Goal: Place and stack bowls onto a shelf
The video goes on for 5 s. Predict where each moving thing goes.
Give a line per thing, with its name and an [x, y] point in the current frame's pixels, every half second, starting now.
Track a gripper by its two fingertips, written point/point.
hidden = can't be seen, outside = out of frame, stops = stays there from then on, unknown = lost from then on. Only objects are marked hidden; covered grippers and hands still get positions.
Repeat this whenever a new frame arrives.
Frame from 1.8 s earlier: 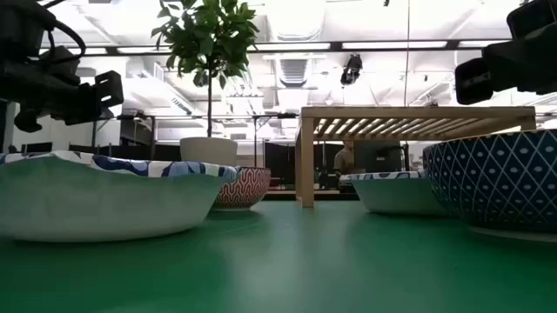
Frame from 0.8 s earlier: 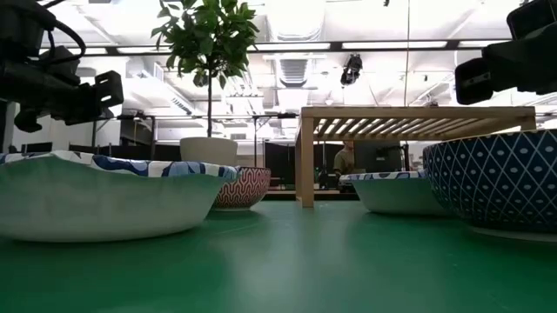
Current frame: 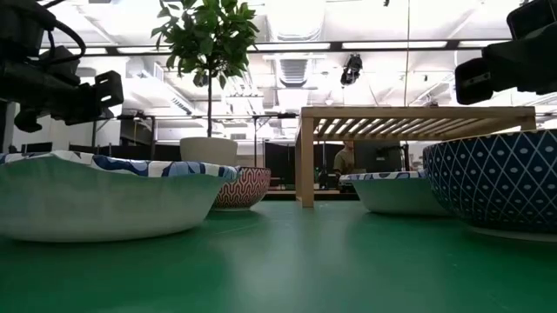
red patterned bowl: [233, 188] [233, 188] [233, 188] [233, 188] [233, 188] [233, 188] [233, 188] [233, 188] [233, 188] [251, 147] [274, 96]
robot's left gripper: [110, 116]/[110, 116] [110, 116]/[110, 116] [133, 115]/[133, 115] [153, 89]/[153, 89] [183, 20]/[183, 20] [209, 55]/[209, 55] [227, 113]/[226, 113] [236, 148]/[235, 151] [235, 173]/[234, 180] [232, 190]/[232, 191] [241, 131]/[241, 131]
robot's right gripper: [482, 73]/[482, 74] [482, 74]/[482, 74] [476, 34]/[476, 34] [448, 6]/[448, 6] [440, 8]/[440, 8] [440, 37]/[440, 37] outside outside [455, 10]/[455, 10] [455, 18]/[455, 18] [455, 18]/[455, 18]

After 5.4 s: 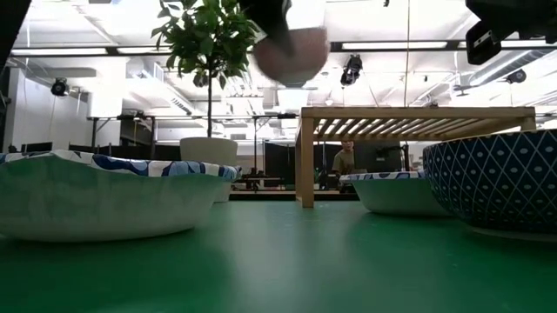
red patterned bowl: [292, 56] [311, 71] [330, 87] [341, 96] [346, 99] stops
robot's left gripper: [292, 53]/[292, 53] [325, 50]/[325, 50] [338, 84]/[338, 84] [346, 100]/[346, 100] [346, 102]/[349, 103] [344, 87]/[348, 89] [307, 24]/[311, 16] outside outside [162, 13]/[156, 3] [160, 24]/[153, 15]
robot's right gripper: [455, 18]/[455, 18] [456, 23]/[456, 23] [456, 24]/[456, 24] [456, 24]/[456, 24] [456, 24]/[456, 24] [456, 24]/[456, 24] [443, 23]/[443, 23] outside outside [386, 68]/[386, 68] [347, 111]/[351, 114]

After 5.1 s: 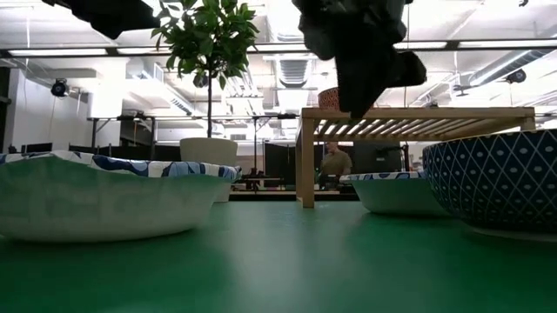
blue-rimmed paper bowl: [409, 193] [408, 194] [397, 187] [393, 175] [283, 28] [331, 45] [379, 63] [418, 79] [424, 93] [420, 101] [419, 104]
blue-rimmed paper bowl: [409, 190] [408, 191] [396, 183] [393, 172] [283, 26] [331, 43] [379, 61] [418, 78] [424, 91] [420, 99] [419, 102]
robot's right gripper: [344, 115]/[352, 120] [347, 164]/[362, 166] [358, 198]/[365, 197] [350, 156]/[351, 156] outside outside [390, 48]/[390, 48] [395, 71]/[396, 71] [406, 89]/[407, 89] [401, 96]/[403, 94] [403, 84]/[406, 83]

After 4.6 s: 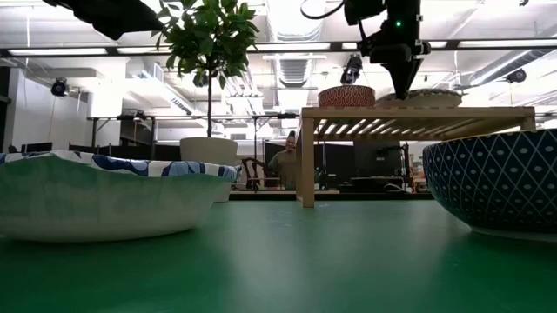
blue-rimmed paper bowl: [419, 103] [419, 104] [419, 104] [418, 99] [416, 74] [414, 48] [366, 96] [317, 144] [279, 184] [280, 192] [280, 193]
blue-rimmed paper bowl: [419, 101] [419, 103] [419, 103] [418, 97] [416, 72] [414, 46] [366, 94] [317, 141] [279, 181] [282, 189] [281, 189]
robot's left gripper: [162, 27]/[155, 18] [162, 27]/[156, 18] [162, 26]/[156, 18] [162, 26]/[156, 18] [165, 19]/[159, 10] outside outside [209, 20]/[202, 3] [200, 94]/[194, 85] [228, 124]/[220, 125] [232, 132]/[222, 137]
robot's right gripper: [401, 96]/[403, 94] [403, 81]/[406, 80] [405, 91]/[408, 89] [413, 103]/[415, 101] [407, 67]/[407, 67] outside [285, 65]/[285, 65] [295, 84]/[302, 91] [328, 122]/[335, 134] [296, 144]/[304, 150] [296, 161]/[303, 164]

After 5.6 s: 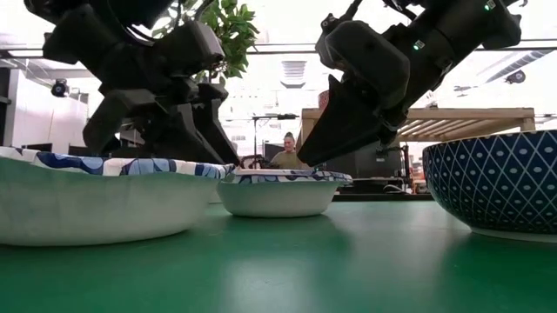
blue-rimmed paper bowl: [279, 193] [281, 193] [267, 192] [263, 192] [264, 192] [274, 183] [289, 164] [294, 157] [296, 157] [300, 158] [296, 155]
blue-rimmed paper bowl: [280, 190] [282, 190] [267, 190] [264, 190] [264, 190] [276, 180] [292, 160] [298, 153] stops
robot's left gripper: [234, 164]/[224, 172] [232, 167]/[227, 172] [233, 160]/[233, 160] [239, 120]/[239, 120] [238, 122]/[238, 122] [238, 121]/[238, 121] [213, 66]/[213, 66] [218, 112]/[216, 112] [227, 111]/[221, 117] [236, 120]/[231, 128] [241, 128]/[238, 133]
robot's right gripper: [296, 161]/[303, 164] [296, 161]/[303, 164] [297, 159]/[302, 162] [267, 139]/[273, 139] [271, 183]/[275, 178] [267, 174]/[267, 174] [276, 115]/[276, 115] [274, 107]/[275, 108] stops

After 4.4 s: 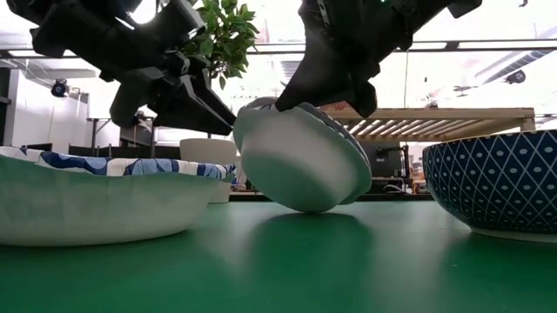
blue-rimmed paper bowl: [301, 158] [295, 157] [301, 148] [307, 138] [313, 128] [322, 126] [332, 124] [318, 137] [305, 149] stops
blue-rimmed paper bowl: [304, 154] [299, 152] hidden hidden hidden hidden hidden hidden [363, 193] [367, 192] [381, 162]
robot's left gripper: [234, 122]/[229, 130] [241, 123]/[237, 130] [245, 120]/[245, 120] [252, 106]/[252, 106] [238, 103]/[238, 103] [230, 95]/[213, 96] [251, 80]/[239, 85] [198, 113]/[175, 118] [179, 84]/[156, 87] [176, 83]/[157, 83] [183, 63]/[171, 65]
robot's right gripper: [275, 109]/[276, 109] [274, 107]/[274, 108] [273, 71]/[280, 83] [287, 21]/[294, 39] outside/[310, 13] [308, 27]/[314, 45] [341, 90]/[352, 100] [341, 89]/[351, 100] [370, 142]/[370, 143] [376, 201]/[375, 196] [371, 139]/[371, 140]

